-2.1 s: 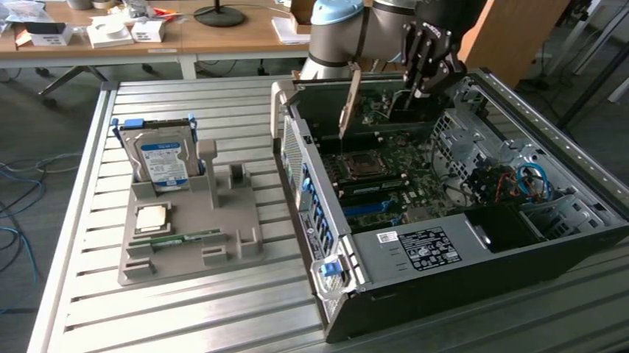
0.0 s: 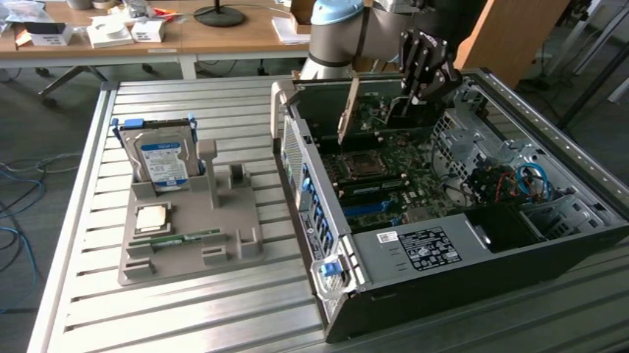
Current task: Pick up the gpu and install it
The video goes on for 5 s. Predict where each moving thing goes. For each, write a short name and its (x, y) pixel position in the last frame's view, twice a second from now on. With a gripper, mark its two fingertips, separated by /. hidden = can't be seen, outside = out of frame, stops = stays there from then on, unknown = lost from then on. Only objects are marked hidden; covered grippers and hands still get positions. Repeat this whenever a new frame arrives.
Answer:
graphics card with metal bracket: (387, 114) (386, 116) (386, 116) (385, 118) (384, 120) (383, 123) (383, 125) (382, 127) stops
gripper: (405, 105)/(409, 112) (404, 106)/(409, 114) (404, 106)/(409, 114) (404, 108)/(408, 115) (403, 111)/(407, 118) (402, 113)/(406, 120) (401, 116)/(405, 123) (400, 119)/(404, 126) stops

